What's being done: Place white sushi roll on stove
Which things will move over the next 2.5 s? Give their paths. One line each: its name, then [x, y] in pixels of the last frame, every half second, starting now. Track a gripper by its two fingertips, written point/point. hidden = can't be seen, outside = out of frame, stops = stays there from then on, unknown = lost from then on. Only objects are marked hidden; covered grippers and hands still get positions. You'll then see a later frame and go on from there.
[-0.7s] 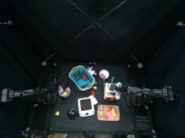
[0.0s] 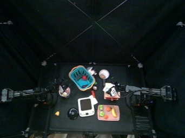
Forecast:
robot's left gripper: [68, 81]/[71, 86] [69, 85]/[72, 90] [70, 87]/[72, 93] [70, 89]/[71, 94] stops
robot's right gripper: [105, 93]/[108, 90] [98, 98]/[102, 95] [91, 103]/[95, 101] [85, 104]/[90, 103] [83, 105]/[89, 105] [83, 105]/[89, 105]

